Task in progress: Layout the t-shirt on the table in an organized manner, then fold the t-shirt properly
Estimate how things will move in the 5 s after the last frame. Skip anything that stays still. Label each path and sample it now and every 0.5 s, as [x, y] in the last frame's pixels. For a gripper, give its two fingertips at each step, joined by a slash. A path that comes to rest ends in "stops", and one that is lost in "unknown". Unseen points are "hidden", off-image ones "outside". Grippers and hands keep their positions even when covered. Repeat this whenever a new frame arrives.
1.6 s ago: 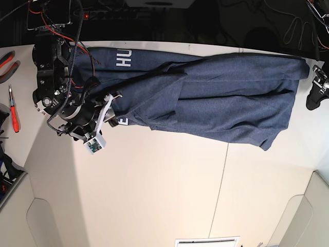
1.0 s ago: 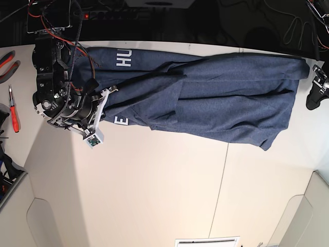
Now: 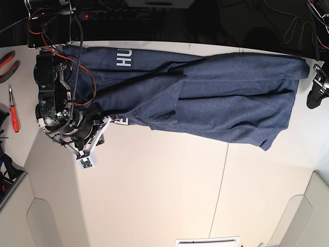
robot's right gripper: [99, 142]/[99, 142] [100, 124]/[100, 125] [101, 117]/[101, 117] [106, 105]/[106, 105] [97, 128]/[85, 137] [106, 119]/[100, 129] [109, 116]/[101, 127] [108, 117]/[102, 126] [107, 116]/[106, 117] [109, 107]/[108, 108] [109, 86]/[108, 86]

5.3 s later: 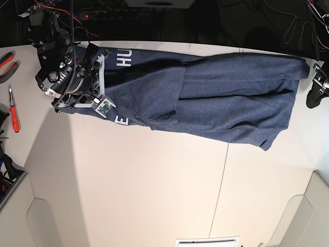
navy blue t-shirt: [187, 93] [187, 93] [187, 93] [187, 93] [187, 93] [187, 93] [187, 93] [187, 93] [186, 93] [184, 93] [176, 93]
robot's left gripper: [310, 102]/[308, 104] [310, 102]/[308, 104] [310, 102]/[308, 104] [310, 102]/[308, 104] [310, 102]/[308, 104] [310, 102]/[308, 104] [316, 99]/[310, 107] [310, 83]/[303, 91] [302, 84]/[296, 93] [281, 96]/[276, 101] [272, 105]/[272, 106]
robot's right gripper: [96, 91]/[95, 91] [94, 74]/[93, 74] [83, 95]/[77, 99] [99, 109]/[98, 110] [81, 96]/[80, 97] [86, 79]/[75, 85] [106, 102]/[93, 110] [113, 104]/[100, 111] [113, 105]/[101, 113] [113, 105]/[101, 113] [96, 116]/[82, 121]

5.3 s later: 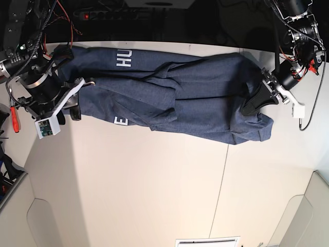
navy blue t-shirt: [168, 92] [147, 90] [133, 88] [132, 89] [131, 89] [131, 88] [131, 88] [129, 88] [126, 89] [123, 89] [148, 113]
robot's left gripper: [244, 108]/[244, 109] [191, 97]/[190, 97] [177, 97]/[176, 97] [161, 94]/[160, 93] [133, 100]/[127, 92] [169, 115]/[169, 115] [171, 123]/[170, 123] [148, 116]/[148, 116] [93, 97]/[93, 96] [127, 130]/[127, 130] [173, 126]/[173, 126]
robot's right gripper: [77, 120]/[63, 123] [66, 120]/[54, 121] [67, 121]/[56, 122] [68, 122]/[56, 123] [68, 122]/[57, 123] [68, 123]/[57, 124] [68, 124]/[56, 125] [68, 124]/[57, 125] [68, 124]/[56, 125] [71, 123]/[59, 125] [79, 121]/[68, 123]

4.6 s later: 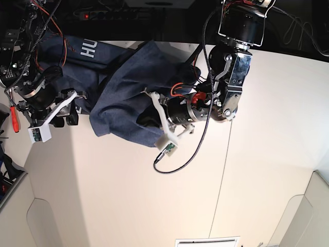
navy blue t-shirt: [122, 90] [154, 119] [160, 125] stops
robot's left gripper: [137, 119]/[137, 118] [196, 133]/[195, 133] [204, 132]/[204, 132] [203, 131]/[202, 131] [203, 131]/[202, 131] [202, 130]/[202, 130] stops
robot's right gripper: [74, 124]/[62, 126] [80, 120]/[68, 122] [80, 121]/[61, 118] [90, 117]/[72, 114] [102, 111]/[86, 110] [107, 119]/[89, 118] [100, 117]/[82, 118] [99, 115]/[81, 113] [90, 118]/[74, 113] [87, 118]/[70, 114] [86, 120]/[68, 116]

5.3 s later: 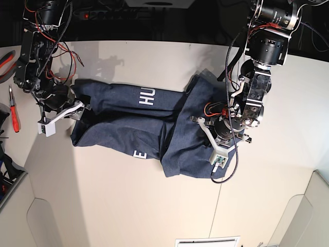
navy blue t-shirt: [159, 127] [159, 127] [159, 127] [162, 124] [164, 120] [168, 119] [182, 120] [190, 121] [193, 120] [188, 120] [185, 121]
robot's left gripper: [201, 128]/[201, 128] [201, 128]/[201, 128] [201, 128]/[201, 128] [201, 128]/[201, 128] [200, 125]/[199, 125] [228, 118]/[227, 118] [224, 111]/[224, 111] [217, 107]/[217, 106] [212, 105]/[212, 105] [215, 107]/[215, 107] [238, 137]/[238, 137]
robot's right gripper: [88, 122]/[71, 118] [92, 122]/[75, 117] [95, 119]/[80, 114] [95, 117]/[95, 117] [102, 136]/[102, 136] [108, 138]/[108, 137] [170, 137]/[169, 137] [196, 139]/[195, 140] [215, 135]/[214, 136] [225, 143]/[216, 149] [168, 224]/[168, 224]

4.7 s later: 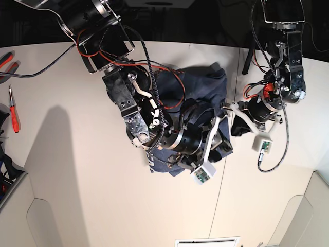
navy blue t-shirt: [187, 120] [184, 121] [190, 121] [195, 120] [200, 119] [201, 124] [129, 132] [95, 128] [75, 121] [64, 116] [64, 116]
robot's left gripper: [230, 129]/[230, 129] [209, 134]/[209, 134] [199, 101]/[198, 101] [219, 135]/[218, 134] [257, 158]/[257, 158] [307, 122]/[307, 122] [280, 109]/[279, 109] [266, 116]/[266, 116] [285, 141]/[285, 141] [305, 28]/[305, 28] outside
robot's right gripper: [225, 156]/[216, 163] [162, 230]/[162, 230] [169, 158]/[169, 158] [174, 124]/[174, 124] [203, 174]/[203, 174] [199, 118]/[199, 118] [115, 124]/[115, 125] [67, 117]/[67, 117] [59, 161]/[59, 161] [54, 56]/[54, 56] outside

